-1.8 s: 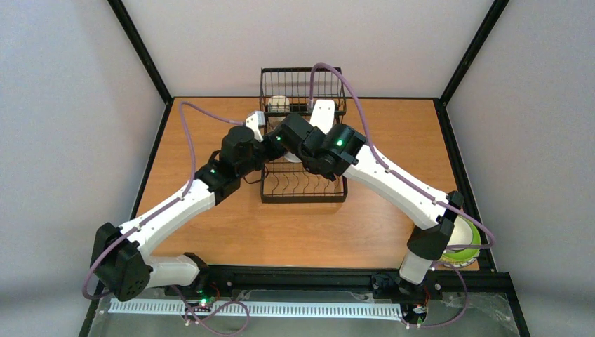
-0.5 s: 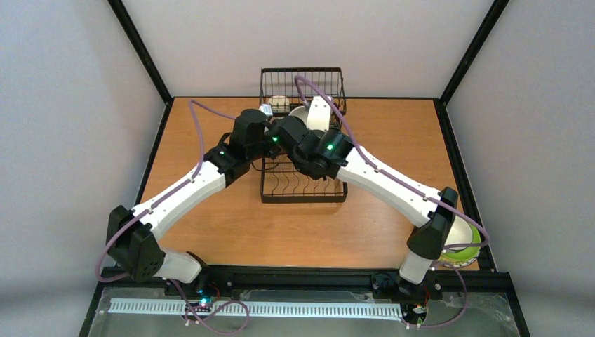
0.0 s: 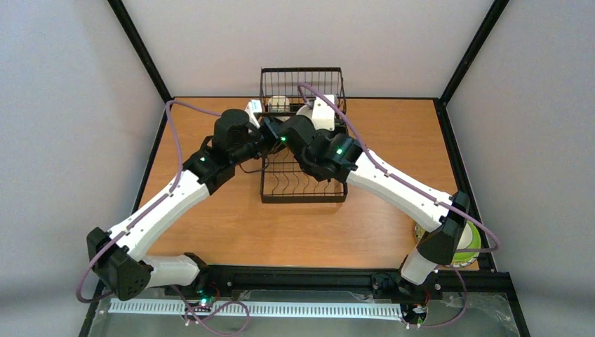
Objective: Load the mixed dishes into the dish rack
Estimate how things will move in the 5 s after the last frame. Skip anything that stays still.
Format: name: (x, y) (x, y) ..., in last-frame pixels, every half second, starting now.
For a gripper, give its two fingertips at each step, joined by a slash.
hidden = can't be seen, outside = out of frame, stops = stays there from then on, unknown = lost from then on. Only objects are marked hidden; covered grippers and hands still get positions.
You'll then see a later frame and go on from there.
cream floral bowl: (311, 120) (319, 122) (329, 125) (333, 129) (336, 134) (339, 140) (340, 145) (340, 148) (340, 152) (336, 160) (334, 166)
left gripper: (297, 126)/(297, 136) (301, 121)/(297, 135) (317, 115)/(308, 131) (327, 110)/(318, 129) (342, 112)/(330, 130) (351, 124)/(337, 138) (358, 135)/(342, 144) (352, 139)/(338, 149) (347, 143)/(335, 154) (338, 155)/(330, 163) (336, 158)/(331, 164)
right gripper: (320, 126)/(327, 129) (327, 128)/(335, 131) (337, 130)/(345, 133) (340, 133)/(348, 137) (340, 138)/(348, 141) (341, 142)/(350, 144) (343, 146)/(352, 148) (345, 149)/(354, 151) (347, 152)/(356, 154) (346, 157)/(354, 160) (345, 163)/(352, 166)

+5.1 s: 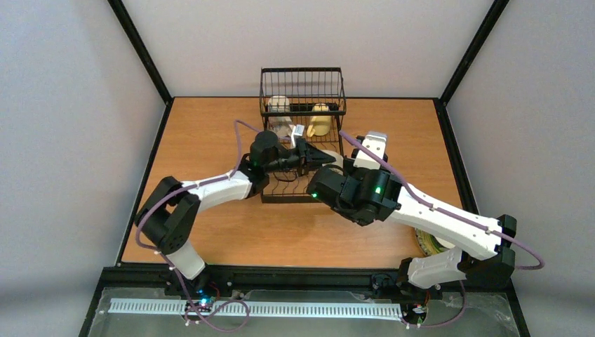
cream floral bowl: (334, 167) (335, 168) (337, 168) (336, 170) (335, 170) (333, 170) (332, 169) (329, 170) (327, 171) (325, 172) (323, 174)
left gripper: (336, 158)/(332, 164) (337, 159)/(334, 165) (339, 160)/(336, 166) (338, 164)/(335, 168) (337, 164)/(334, 168) (336, 163)/(332, 168) (335, 162)/(331, 168) (334, 165)/(330, 169) (332, 166)/(328, 171) (329, 169)/(325, 174) (327, 171)/(322, 176)
right gripper: (345, 164)/(352, 167) (344, 165)/(352, 168) (344, 167)/(351, 169) (343, 168)/(351, 170) (342, 168)/(350, 170) (340, 168)/(347, 170) (337, 168)/(345, 170) (334, 168)/(342, 170) (332, 168)/(339, 170) (329, 168)/(337, 170) (327, 167)/(336, 170)

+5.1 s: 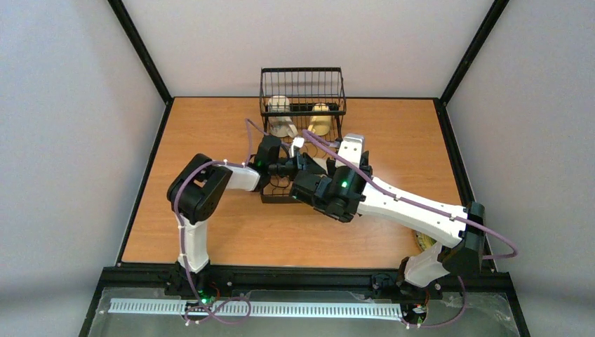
left gripper: (326, 171)/(322, 176) (324, 168)/(320, 173) (323, 164)/(319, 169) (306, 168)/(304, 173) (295, 179)/(293, 182) (290, 185)/(289, 188) stops
right gripper: (326, 167)/(336, 169) (326, 166)/(337, 168) (326, 166)/(337, 168) (323, 159)/(335, 162) (367, 182)/(376, 187) (395, 196)/(403, 201) (411, 204)/(420, 209) (428, 212)/(437, 217) stops

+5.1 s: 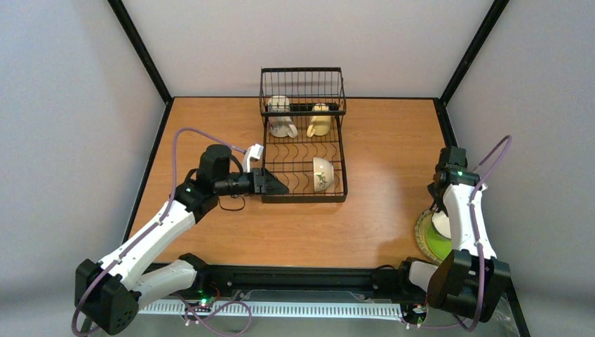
teal bowl with white interior: (451, 222) (399, 186) (351, 162) (313, 192) (305, 201) (305, 204) (303, 211) (303, 212) (302, 211) (299, 210) (293, 208)
left gripper: (289, 189)/(288, 192) (288, 185)/(287, 188) (288, 182)/(287, 185) (290, 180)/(288, 184) (292, 177)/(290, 180) (289, 183)/(287, 186) (286, 188)/(282, 193) (286, 190)/(282, 195) stops
right gripper: (431, 209)/(440, 214) (388, 185)/(396, 188) (345, 172)/(354, 173) (305, 201)/(313, 199) (296, 210)/(303, 207) (294, 212)/(302, 209) (291, 216)/(298, 213) (290, 217)/(297, 214) (289, 216)/(297, 213) (285, 214)/(293, 211) (279, 211)/(287, 208)

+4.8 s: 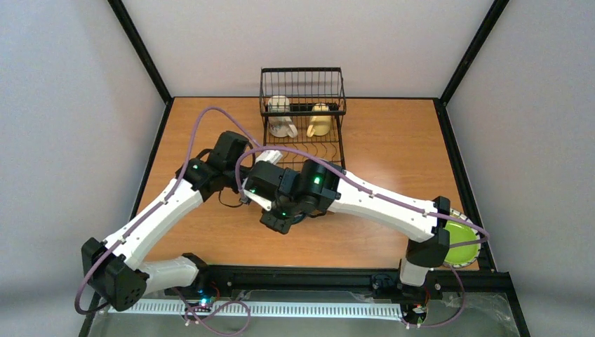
teal bowl with white interior: (294, 208) (292, 208) (295, 206) (291, 186) (288, 167) (285, 151) (286, 151) (286, 151) (286, 152) (288, 152) (303, 146)
left gripper: (290, 190)/(285, 197) (292, 189)/(287, 196) (294, 184)/(289, 192) (290, 170)/(288, 177) (286, 155)/(286, 162) (284, 143)/(285, 150) (284, 144)/(285, 151) (284, 145)/(285, 151) (283, 146)/(285, 152) (283, 146)/(285, 152) (287, 142)/(288, 148)
right gripper: (280, 211)/(287, 209) (278, 210)/(285, 208) (281, 210)/(288, 207) (285, 189)/(293, 189) (289, 169)/(297, 171) (293, 152)/(300, 156) (292, 152)/(300, 157) (291, 152)/(299, 157) (291, 153)/(298, 158) (294, 153)/(301, 158) (311, 147)/(319, 151)

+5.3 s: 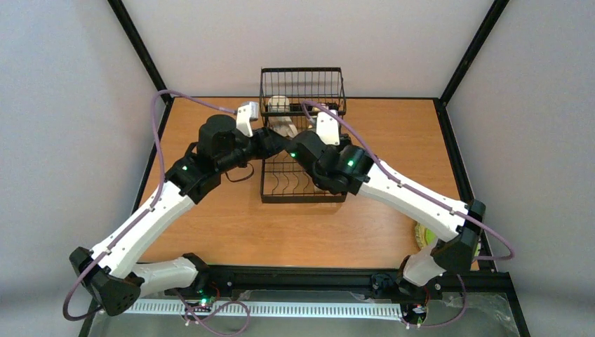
teal bowl with white interior: (321, 141) (327, 147) (333, 150) (332, 153) (330, 155) (325, 158) stops
left gripper: (293, 140)/(291, 146) (308, 143)/(298, 155) (316, 140)/(302, 157) (322, 136)/(304, 154) (327, 140)/(311, 158) (331, 149)/(314, 163) stops
right gripper: (331, 141)/(339, 144) (338, 148)/(346, 151) (342, 153)/(351, 156) (341, 156)/(349, 159) (338, 158)/(347, 161) (333, 162)/(341, 165) (329, 164)/(338, 167) (329, 164)/(339, 167) (330, 164)/(339, 167) (329, 163)/(339, 167) (331, 159)/(341, 161)

